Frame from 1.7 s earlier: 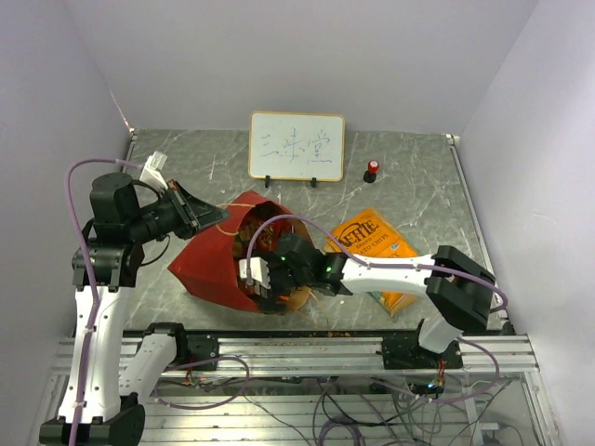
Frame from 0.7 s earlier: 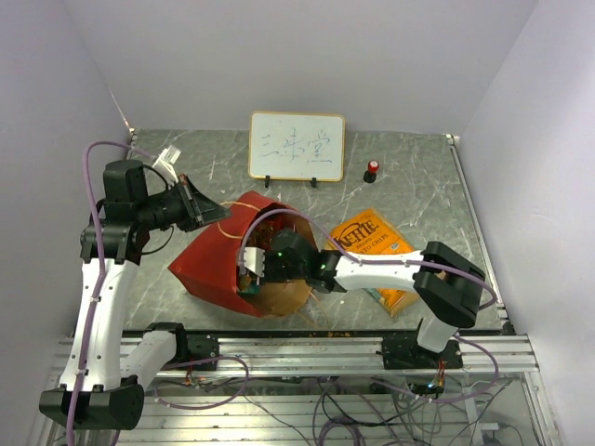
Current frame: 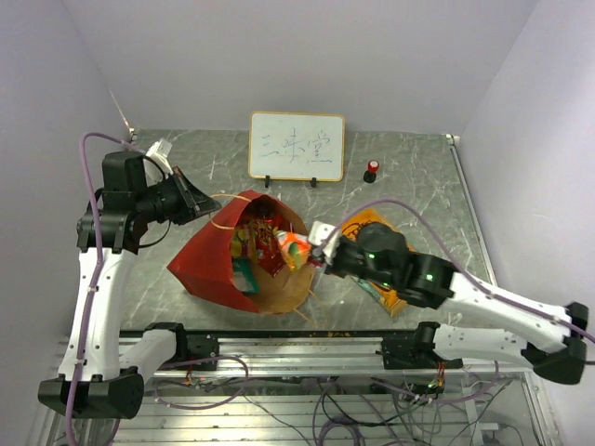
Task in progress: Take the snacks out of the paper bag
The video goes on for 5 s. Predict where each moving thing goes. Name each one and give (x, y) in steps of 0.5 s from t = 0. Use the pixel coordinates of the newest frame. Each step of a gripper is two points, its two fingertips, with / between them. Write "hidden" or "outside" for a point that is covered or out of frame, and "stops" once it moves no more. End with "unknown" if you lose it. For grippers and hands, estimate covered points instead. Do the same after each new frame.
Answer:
orange and white snack packet: (297, 251) (340, 257) (368, 259) (368, 254) (366, 254) stops
orange and pink candy packet: (245, 241) (245, 241) (245, 241) (245, 241) (245, 241) (245, 241) (242, 244) (252, 247) (290, 244) (330, 226) (359, 234)
robot's left gripper: (220, 204)/(220, 204) (216, 205)/(216, 205) (224, 218)/(224, 218) (225, 224)/(225, 224) (220, 212)/(220, 212) (222, 208)/(222, 208) (219, 200)/(219, 200) (214, 194)/(214, 194) stops
robot's right gripper: (310, 249)/(310, 247) (368, 228)/(369, 227) (340, 244)/(362, 223) (282, 284)/(281, 252) (245, 260)/(244, 230) (234, 247)/(235, 217) (233, 241)/(233, 230) (251, 248)/(251, 247) (299, 238)/(299, 237) (353, 211)/(354, 210) (380, 232)/(381, 231)

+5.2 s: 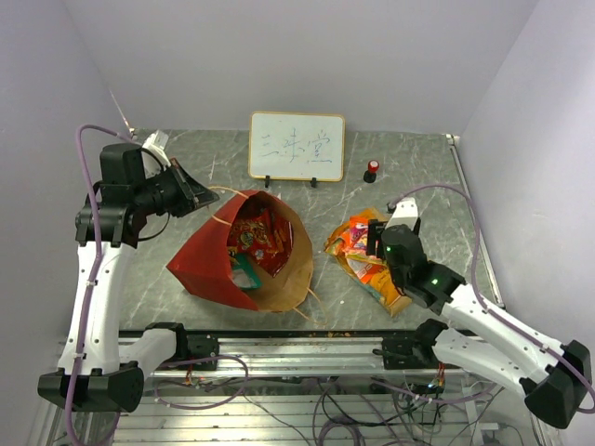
small red snack packet: (250, 233) (250, 233) (250, 233) (249, 233) (251, 234) (277, 225) (326, 196) (362, 203) (384, 234) (394, 238) (396, 230)
robot's left gripper: (218, 196)/(218, 196) (216, 208)/(216, 208) (218, 200)/(218, 200) (222, 195)/(222, 195) (219, 186)/(219, 186) (215, 188)/(215, 188) (217, 186)/(217, 186) (218, 190)/(218, 190) (218, 191)/(218, 191) stops
robot's right gripper: (372, 232)/(397, 231) (290, 254)/(297, 223) (243, 257)/(243, 228) (241, 232)/(241, 207) (243, 232)/(243, 230) (271, 245)/(271, 244) (326, 197)/(326, 196) (391, 187)/(392, 187) (400, 228)/(401, 228) (399, 201)/(416, 208) (363, 213)/(381, 217)

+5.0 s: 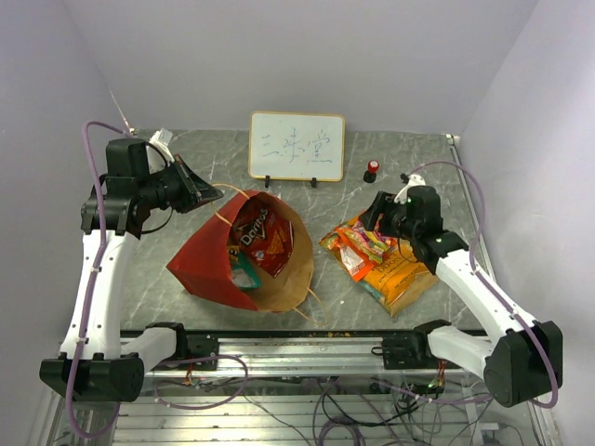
small red snack packet: (396, 230) (408, 215) (408, 215) (408, 215) (408, 215) (408, 215) (408, 215) (408, 215) (408, 215) hidden hidden
red Doritos bag: (263, 238) (263, 238) (263, 238) (263, 238) (263, 239) (263, 240) (264, 241) (263, 242) (262, 243) (280, 241) (300, 238)
robot's left gripper: (222, 193)/(222, 193) (221, 195)/(221, 195) (223, 199)/(223, 199) (223, 199)/(223, 199) (224, 195)/(224, 195) (228, 201)/(228, 201) (234, 199)/(234, 199) (234, 200)/(234, 200) (234, 207)/(234, 207) (232, 199)/(232, 199) (229, 194)/(229, 194)
robot's right gripper: (360, 217)/(378, 220) (301, 223)/(320, 208) (270, 259)/(277, 228) (257, 277)/(271, 244) (263, 239)/(283, 230) (271, 243)/(294, 237) (268, 241)/(293, 234) (266, 241)/(276, 237) (263, 238)/(264, 238) (266, 247)/(267, 247) (276, 236)/(277, 235)

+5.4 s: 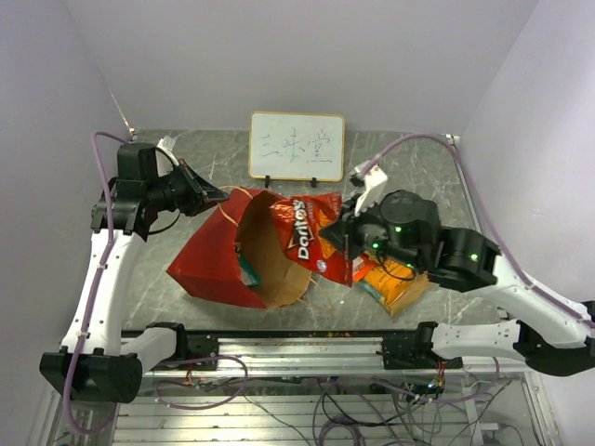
red paper bag: (244, 251) (244, 251) (244, 251) (244, 251) (244, 251) (244, 251) (244, 250) (244, 250) (242, 247) (237, 218) (249, 197)
red Doritos bag: (314, 236) (348, 209) (375, 179) (381, 175) (382, 207) (385, 228) (389, 236) (392, 243) (397, 246) stops
teal snack packet: (245, 269) (245, 269) (245, 269) (245, 269) (245, 269) (245, 269) (245, 269) (245, 269) (243, 268) (239, 247) (236, 210)
yellow M&M's packet: (232, 249) (232, 249) (232, 249) (232, 249) (232, 249) (232, 249) (232, 249) (232, 249) (230, 248) (230, 228) hidden
robot's left gripper: (229, 196)/(229, 196) (229, 200)/(229, 200) (227, 205)/(227, 205) (226, 205)/(226, 205) (228, 206)/(228, 206) (228, 206)/(228, 206) (223, 210)/(223, 210) (221, 210)/(221, 210) (212, 183)/(212, 183) (214, 132)/(214, 132) (224, 146)/(224, 146)
robot's right gripper: (320, 230)/(320, 230) (374, 187)/(375, 187) (377, 149)/(379, 149) (397, 172)/(397, 173) (383, 198)/(384, 199) (399, 239)/(400, 240) (413, 226)/(437, 243) (376, 206)/(404, 207) (302, 240)/(318, 230) (288, 265)/(295, 261) (270, 267)/(280, 262)

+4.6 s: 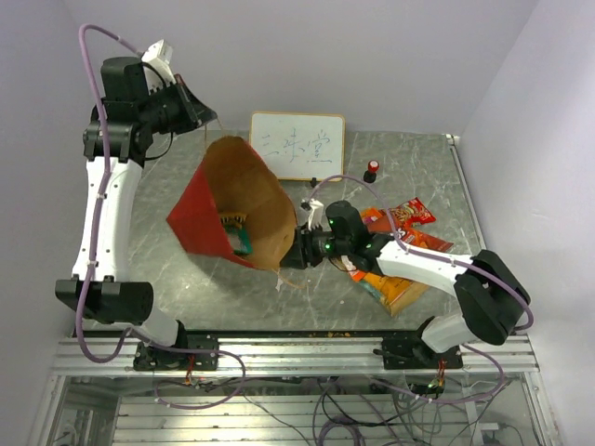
red paper bag: (235, 207) (255, 192) (238, 230) (238, 248) (238, 255) stops
teal snack packet: (237, 240) (236, 199) (227, 228) (227, 257) (227, 268) (227, 268) (227, 268) (228, 268) (224, 268) (232, 276) (259, 264)
yellow M&M's packet: (231, 220) hidden (244, 215) (245, 236) (246, 244) (246, 244) (246, 244) (247, 245) (246, 243) stops
robot's left gripper: (218, 114)/(218, 114) (223, 177)/(223, 177) (224, 184)/(224, 184) (224, 171)/(224, 171) (231, 182)/(231, 182) (230, 184)/(230, 184) stops
robot's right gripper: (280, 263)/(286, 260) (278, 272)/(289, 267) (292, 265)/(306, 254) (286, 241)/(302, 229) (258, 269)/(266, 246) (224, 298)/(230, 275) (219, 279)/(232, 252) (219, 280)/(227, 262) (224, 271)/(225, 269) (240, 270)/(241, 267) (269, 275)/(269, 272)

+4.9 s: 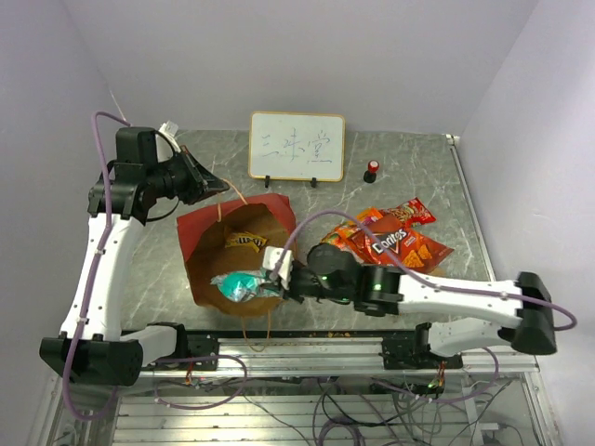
red Doritos bag: (398, 246) (393, 249) (393, 250) (394, 254) (395, 258) stops
teal snack packet: (244, 285) (327, 170) hidden hidden (391, 257) (390, 256) (391, 254) (392, 249) stops
robot's left gripper: (229, 186)/(229, 186) (228, 196)/(228, 196) (229, 196)/(229, 196) (229, 196)/(229, 196) (229, 196)/(229, 196) (229, 198)/(229, 198) (230, 198)/(230, 198) (230, 198)/(230, 198) (231, 198)/(231, 198) (230, 201)/(230, 201) (229, 206)/(229, 206)
robot's right gripper: (262, 283)/(262, 280) (340, 183)/(343, 180) (397, 206)/(400, 207) (399, 238)/(401, 239) (395, 243)/(398, 247) (374, 218)/(400, 241) (337, 219)/(367, 204) (255, 308)/(266, 268) (243, 284)/(250, 256) (239, 255)/(243, 233) (244, 242)/(247, 224)

